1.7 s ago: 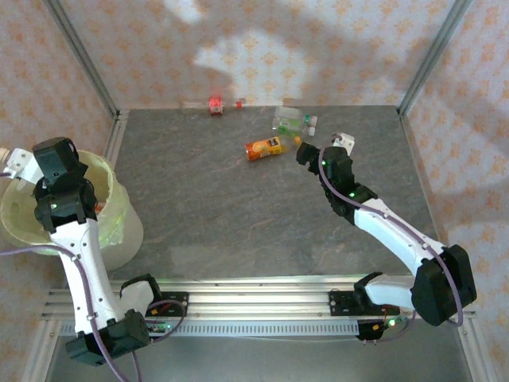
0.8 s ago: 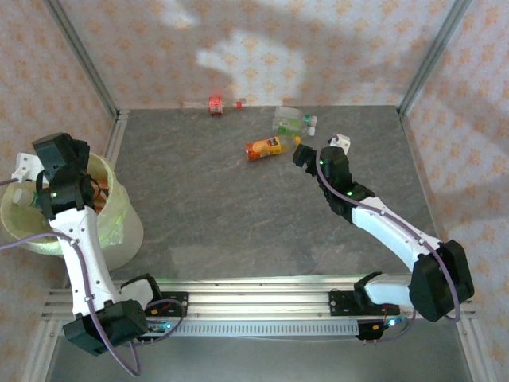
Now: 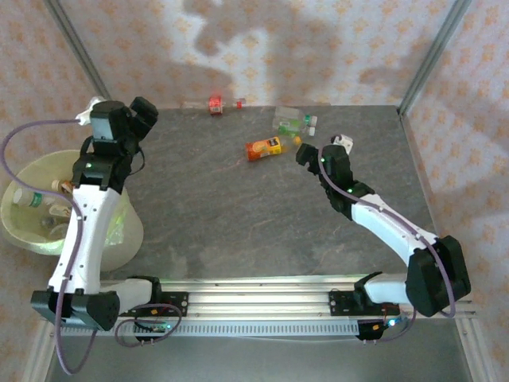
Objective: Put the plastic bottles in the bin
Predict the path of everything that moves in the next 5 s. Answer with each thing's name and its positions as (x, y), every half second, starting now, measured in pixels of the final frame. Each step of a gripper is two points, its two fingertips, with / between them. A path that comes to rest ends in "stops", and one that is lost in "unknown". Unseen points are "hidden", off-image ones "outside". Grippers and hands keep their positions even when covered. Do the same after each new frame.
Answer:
orange juice bottle: (271, 147) (271, 147) (271, 147) (272, 149) (273, 154) (269, 157) (257, 151) (223, 138) (168, 128) (97, 134) (59, 166)
robot's left gripper: (123, 133)/(143, 106) (197, 136)/(222, 120) (234, 125)/(260, 124) (253, 129)/(272, 143) (268, 141)/(279, 161) (264, 149)/(271, 161) (256, 148)/(266, 156) (231, 126)/(246, 131) (180, 123)/(198, 124) (89, 132)/(111, 127) (44, 177)/(65, 168)
robot's right gripper: (307, 147)/(332, 158) (315, 127)/(337, 141) (310, 136)/(330, 152) (312, 141)/(334, 156) (314, 147)/(337, 161) (314, 149)/(337, 163) (308, 149)/(330, 161) (307, 145)/(328, 154) (308, 140)/(327, 150) (301, 140)/(319, 151) (300, 134)/(318, 143)

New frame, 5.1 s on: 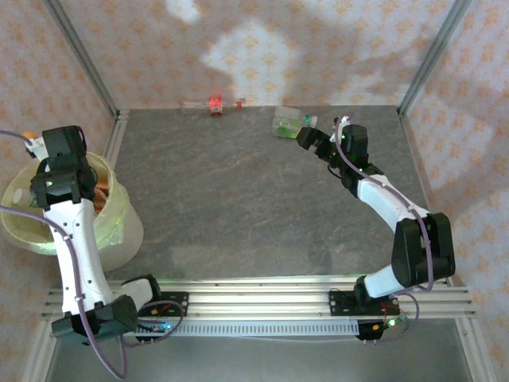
orange juice bottle: (55, 171) hidden hidden hidden (70, 205) stops
lime-green label bottle: (292, 130) (292, 130) (292, 130) (292, 130) (292, 130) (291, 130) (285, 135) (280, 137) (279, 138) (286, 139) (281, 149)
robot's left gripper: (46, 185)/(66, 175) (39, 206)/(73, 181) (56, 194)/(85, 166) (130, 146)/(159, 126) (177, 145)/(204, 129) (177, 156)/(203, 139) (177, 152)/(202, 134) (180, 153)/(205, 136) (184, 153)/(209, 136) (218, 159)/(239, 144) (256, 158)/(276, 148)
robot's right gripper: (299, 133)/(318, 142) (299, 133)/(317, 143) (301, 135)/(319, 145) (297, 124)/(317, 131) (291, 123)/(311, 116) (289, 126)/(306, 115) (283, 149)/(297, 135) (278, 146)/(292, 131) (278, 148)/(288, 138) (286, 150)/(297, 143) (281, 168)/(292, 162)

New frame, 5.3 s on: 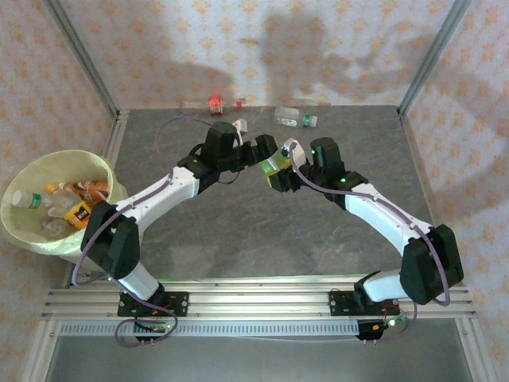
lime-green label bottle: (271, 162) (268, 165) (266, 163) (213, 158) (151, 151) (100, 150) (93, 170) (90, 187) (92, 199) stops
robot's left gripper: (256, 155)/(275, 145) (258, 155)/(270, 148) (255, 155)/(267, 148) (205, 145)/(219, 137) (141, 143)/(159, 134) (60, 137)/(84, 125) (40, 169)/(61, 155) (63, 171)/(91, 156) (64, 166)/(97, 144) (136, 132)/(163, 114) (219, 137)/(246, 128)
robot's right gripper: (269, 176)/(278, 168) (264, 180)/(273, 171) (262, 180)/(277, 168) (268, 156)/(292, 144) (284, 140)/(313, 136) (292, 136)/(322, 135) (293, 137)/(322, 137) (296, 136)/(324, 139) (309, 131)/(336, 140) (310, 132)/(336, 140) (310, 123)/(335, 125)

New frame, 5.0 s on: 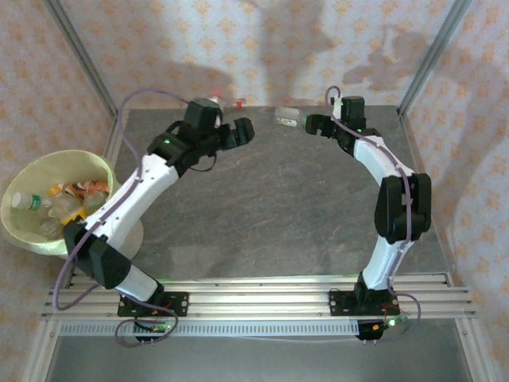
clear square bottle with green neck band: (293, 118) (293, 118) (293, 118) (292, 118) (289, 121) (290, 130) (290, 127) (279, 155) (270, 162) (267, 162) (253, 163)
robot's left gripper: (220, 137)/(247, 128) (227, 158)/(254, 147) (215, 156)/(243, 145) (214, 161)/(242, 151) (214, 162)/(242, 153) (217, 163)/(245, 154) (235, 155)/(260, 145) (241, 155)/(264, 143) (244, 160)/(265, 147) (251, 153)/(263, 144) (240, 152)/(253, 144)
robot's right gripper: (310, 123)/(335, 125) (298, 120)/(319, 109) (293, 121)/(310, 106) (290, 125)/(305, 111) (286, 127)/(295, 117) (291, 139)/(298, 131) (288, 137)/(299, 130) (276, 163)/(285, 159) (266, 171)/(274, 165) (264, 173)/(271, 166) (263, 174)/(279, 160)

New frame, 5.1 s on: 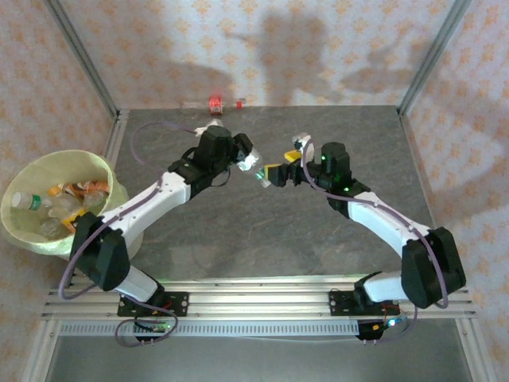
clear square bottle with green neck band: (251, 163) (204, 159) (141, 153) (72, 158) (65, 169) (68, 174) (70, 177) stops
robot's left gripper: (233, 150)/(246, 141) (182, 146)/(197, 136) (109, 134)/(131, 123) (32, 148)/(54, 131) (24, 162)/(42, 144) (24, 177)/(40, 150) (23, 172)/(38, 137) (82, 128)/(106, 99) (169, 96)/(196, 79) (199, 108)/(222, 94) (192, 96)/(214, 82)
robot's right gripper: (267, 167)/(285, 156) (299, 131)/(322, 142) (309, 130)/(330, 143) (308, 131)/(330, 144) (307, 132)/(329, 143) (304, 132)/(327, 142) (305, 133)/(328, 142) (306, 136)/(329, 145) (308, 131)/(328, 144) (294, 112)/(309, 128) (292, 110)/(307, 126)

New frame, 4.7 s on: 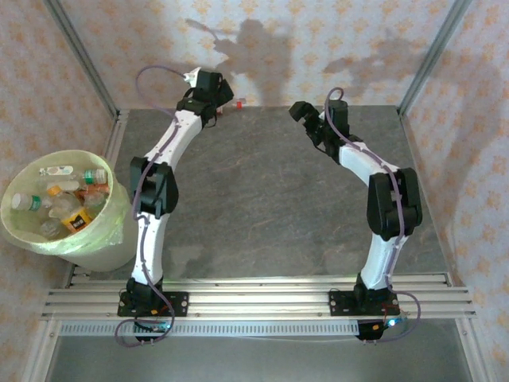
red-label cola bottle: (212, 105) (212, 105) (213, 105) (215, 105) (226, 105) (258, 108) (281, 118) (288, 128) (294, 133) (297, 138) (293, 153)
robot's left gripper: (198, 102)/(221, 89) (186, 103)/(207, 90) (177, 99)/(197, 87) (176, 110)/(193, 96) (189, 102)/(204, 89) (225, 113)/(243, 106) (255, 122)/(276, 121) (254, 111)/(277, 117) (265, 135)/(285, 141) (274, 148)/(287, 155) (268, 164)/(281, 172)
robot's right gripper: (292, 109)/(307, 126) (292, 110)/(307, 126) (292, 116)/(307, 132) (293, 117)/(309, 132) (291, 117)/(307, 131) (288, 113)/(304, 128) (304, 112)/(318, 130) (304, 118)/(318, 137) (302, 122)/(316, 141) (301, 127)/(315, 146) (311, 131)/(328, 150)

